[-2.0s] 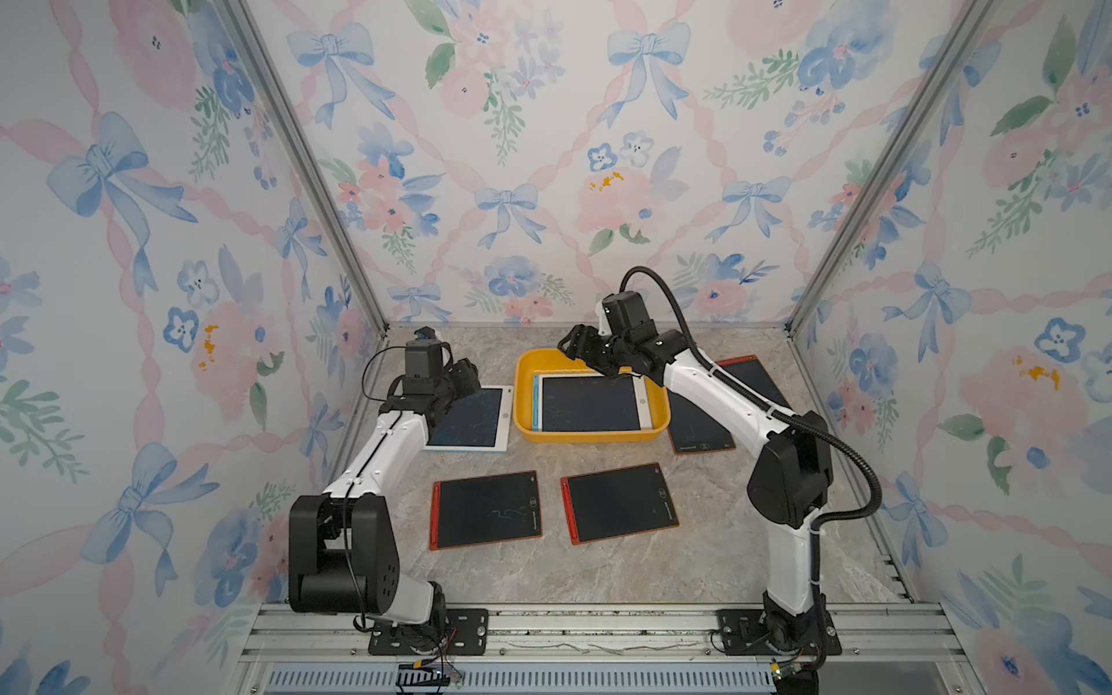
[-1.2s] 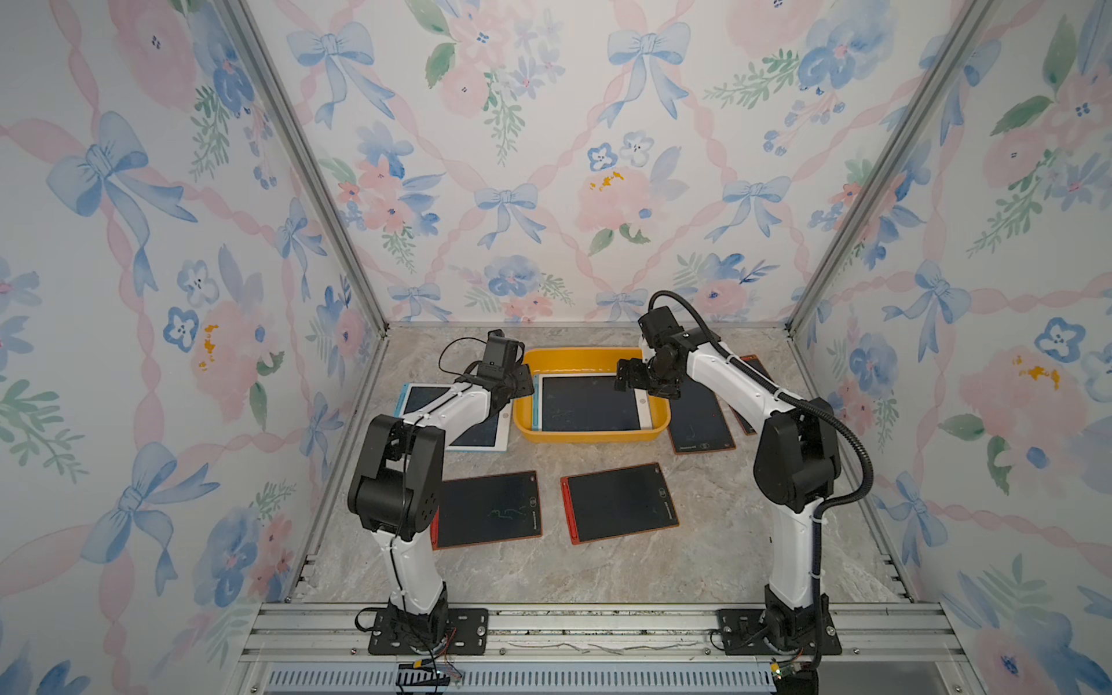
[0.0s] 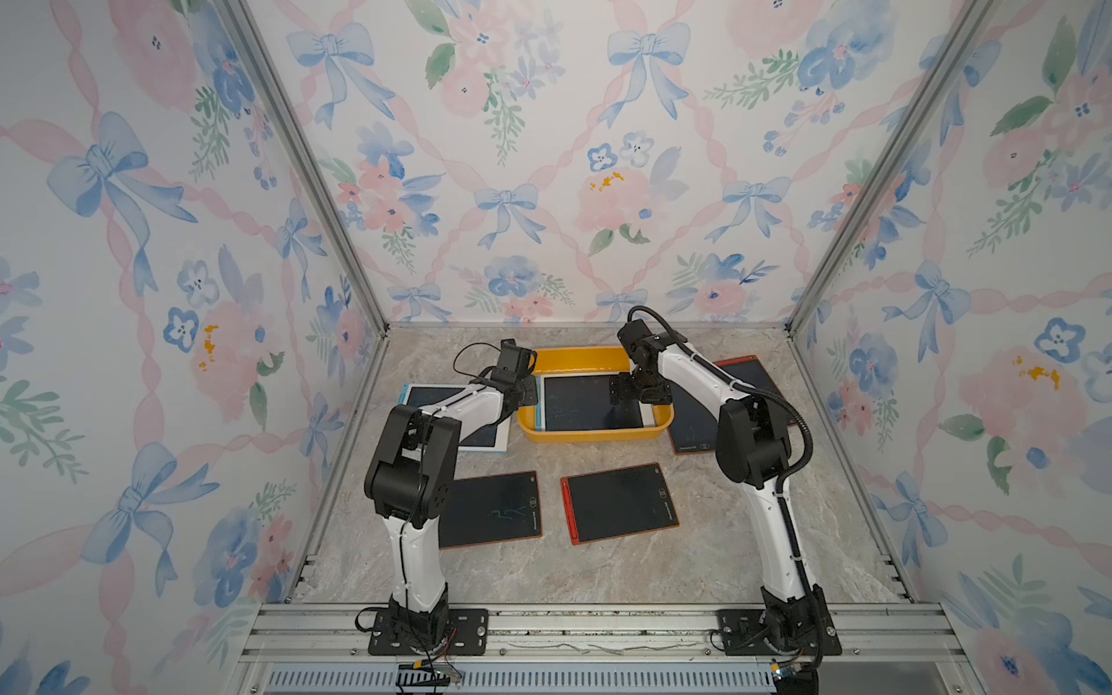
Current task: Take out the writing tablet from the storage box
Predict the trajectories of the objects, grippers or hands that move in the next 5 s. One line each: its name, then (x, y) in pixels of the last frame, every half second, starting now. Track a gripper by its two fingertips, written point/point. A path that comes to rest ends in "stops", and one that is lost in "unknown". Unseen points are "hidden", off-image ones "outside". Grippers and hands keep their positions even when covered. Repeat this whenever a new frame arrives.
white and blue writing tablet: (594, 403) (591, 403) (586, 401) (587, 402) (590, 403) (588, 402) (584, 399) (581, 393) (581, 391) stops
robot's right gripper: (612, 397)/(645, 403) (607, 402)/(640, 408) (603, 394)/(634, 406) (604, 385)/(637, 394) (613, 395)/(647, 400) (609, 403)/(643, 408) (604, 396)/(634, 409) (608, 387)/(632, 404) (611, 381)/(632, 398) (614, 382)/(634, 399) (617, 358)/(636, 377)

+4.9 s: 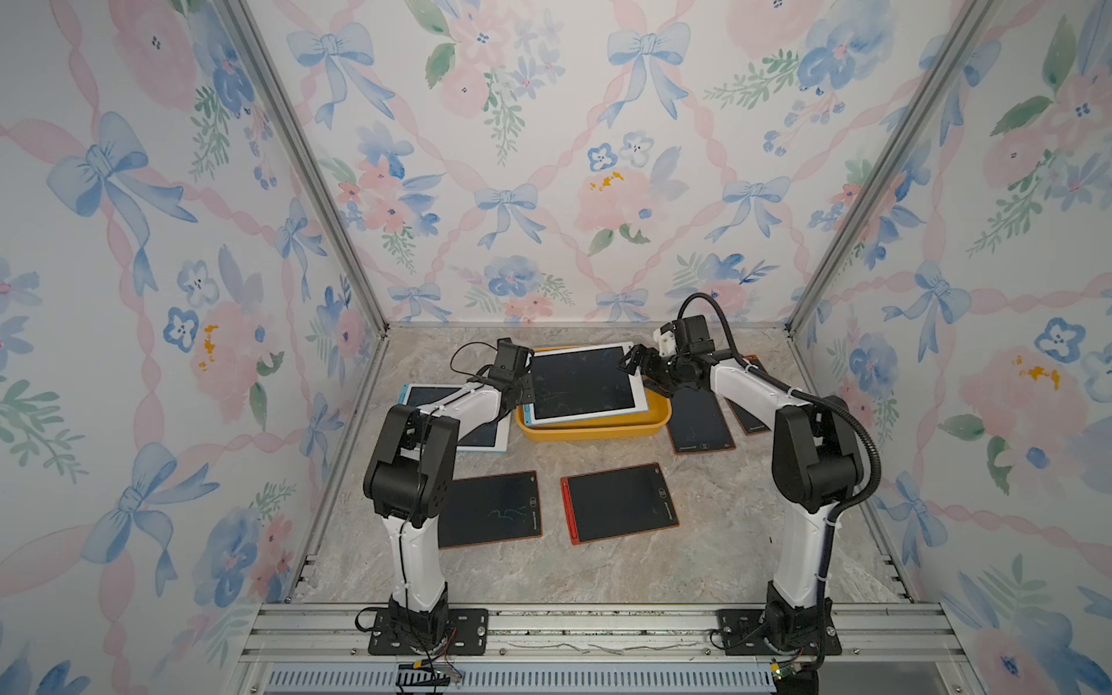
white and blue writing tablet: (582, 384) (579, 381) (579, 381) (584, 387) (584, 385) (584, 383) (587, 377) (605, 368) (653, 348) (742, 400) (775, 460)
robot's right gripper: (617, 363)/(637, 381) (616, 358)/(633, 377) (619, 362)/(634, 379) (615, 370)/(626, 387) (605, 382)/(611, 390) (610, 387)/(612, 390) (612, 381)/(613, 382) (632, 374)/(633, 375) (684, 364)/(684, 365) (756, 412)/(756, 413) (781, 462)/(781, 463)

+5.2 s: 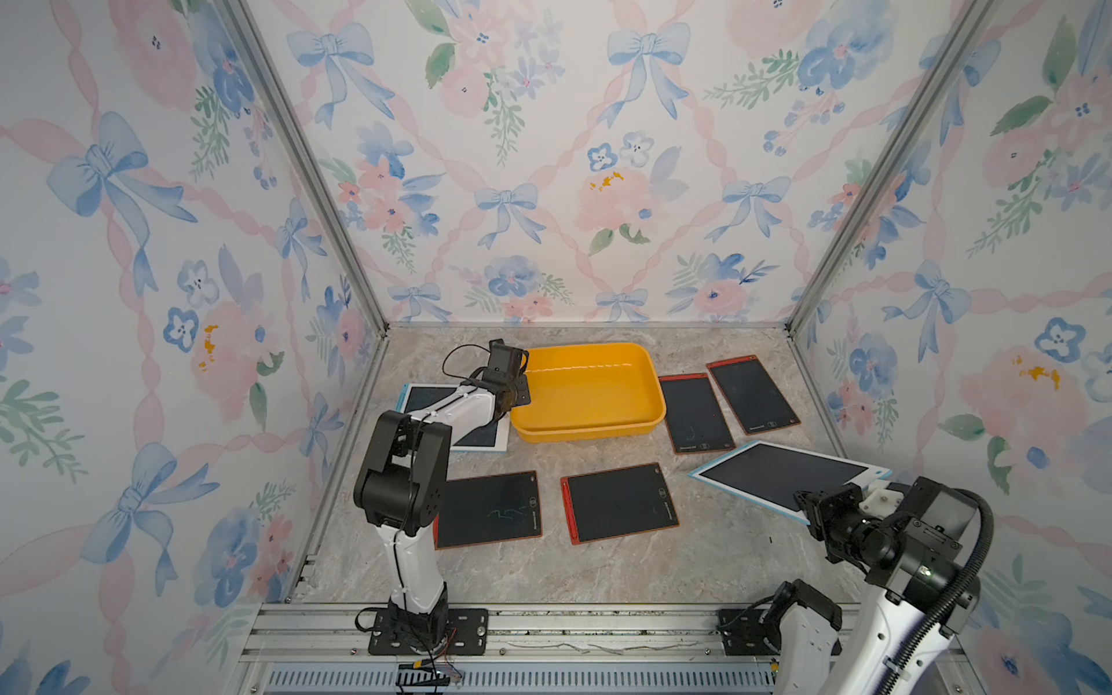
white and blue writing tablet: (785, 480) (787, 504) (787, 501) (782, 498) (775, 495) (772, 497) (769, 498) stops
robot's right gripper: (783, 476)/(783, 477) (780, 500)/(780, 502) (780, 502)/(781, 506) (776, 502)/(777, 514) (773, 504)/(776, 518) (773, 505)/(777, 526) (771, 510)/(775, 533) (770, 507)/(777, 536) (764, 512)/(775, 543) (759, 515)/(771, 546) (755, 516)/(769, 546)

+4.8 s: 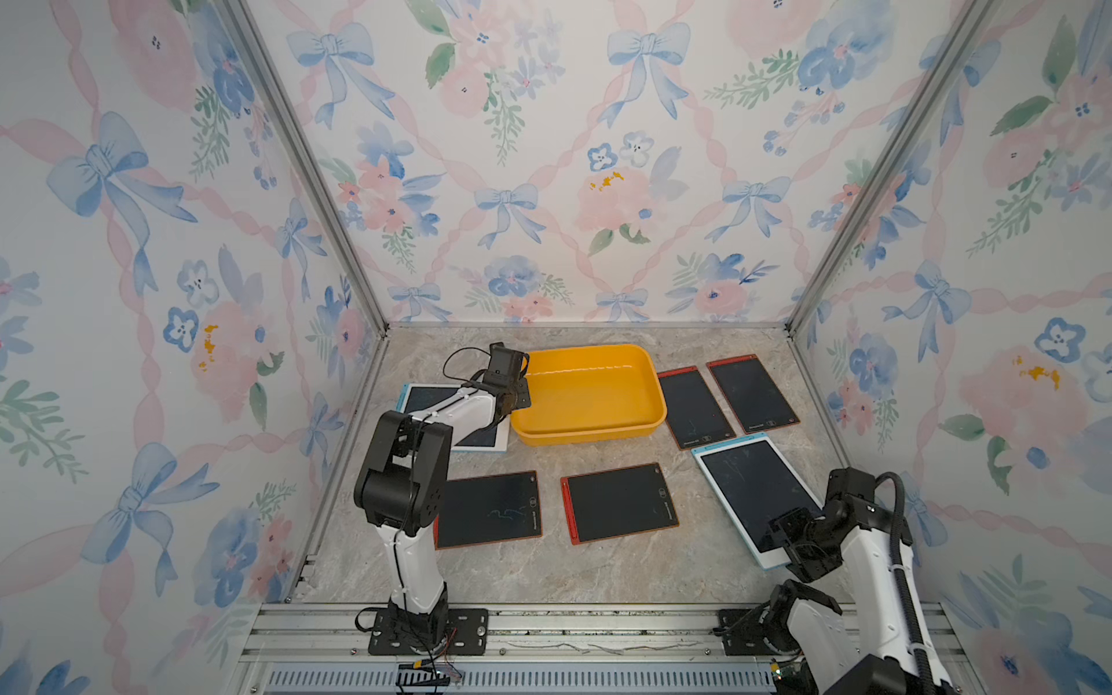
robot's left gripper: (512, 395)/(513, 395) (512, 396)/(513, 396) (512, 396)/(513, 396) (512, 396)/(513, 396) (512, 395)/(513, 395) (510, 393)/(515, 392) (504, 387)/(521, 384) (474, 348)/(514, 342) (457, 350)/(499, 342) (433, 382)/(475, 372) (420, 409)/(463, 399)
robot's right gripper: (757, 516)/(770, 547) (750, 515)/(765, 545) (747, 517)/(763, 548) (752, 507)/(769, 537) (750, 480)/(770, 508) (735, 423)/(756, 447) (728, 414)/(750, 435) (716, 390)/(746, 413) (715, 369)/(747, 386) (719, 359)/(756, 369) (731, 374)/(765, 381)

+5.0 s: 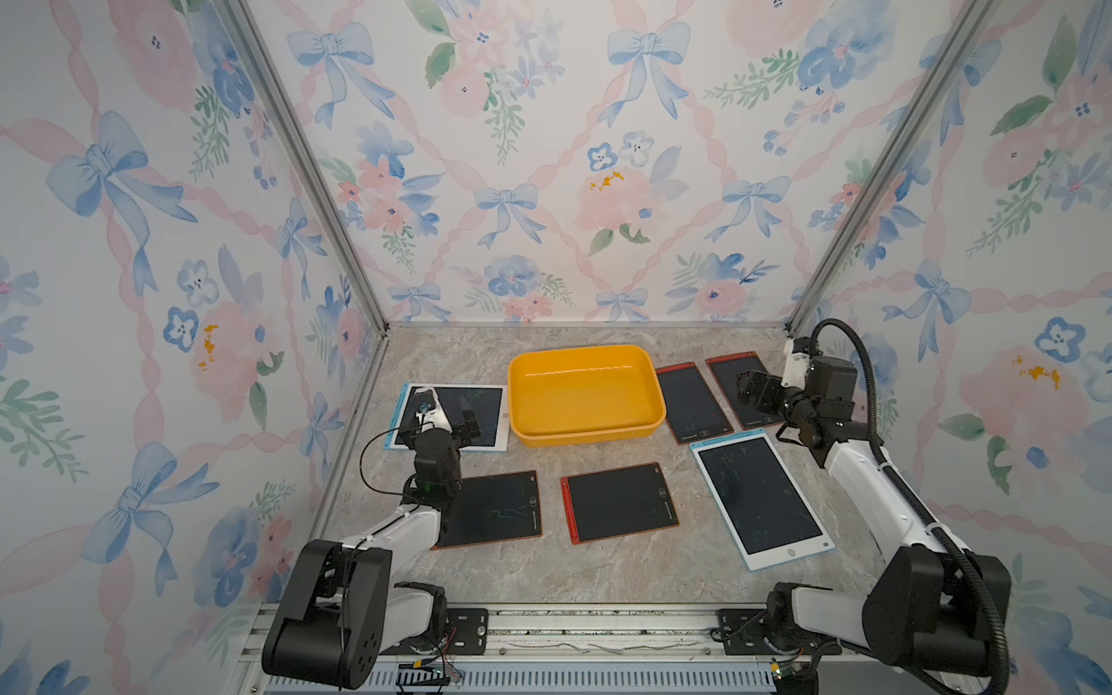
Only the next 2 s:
robot's left gripper: (420, 409)/(463, 399) (419, 422)/(462, 414) (435, 420)/(477, 418) stops
robot's right gripper: (731, 374)/(765, 381) (733, 396)/(768, 399) (744, 408)/(784, 412) (713, 432)/(753, 431) (713, 434)/(752, 432)

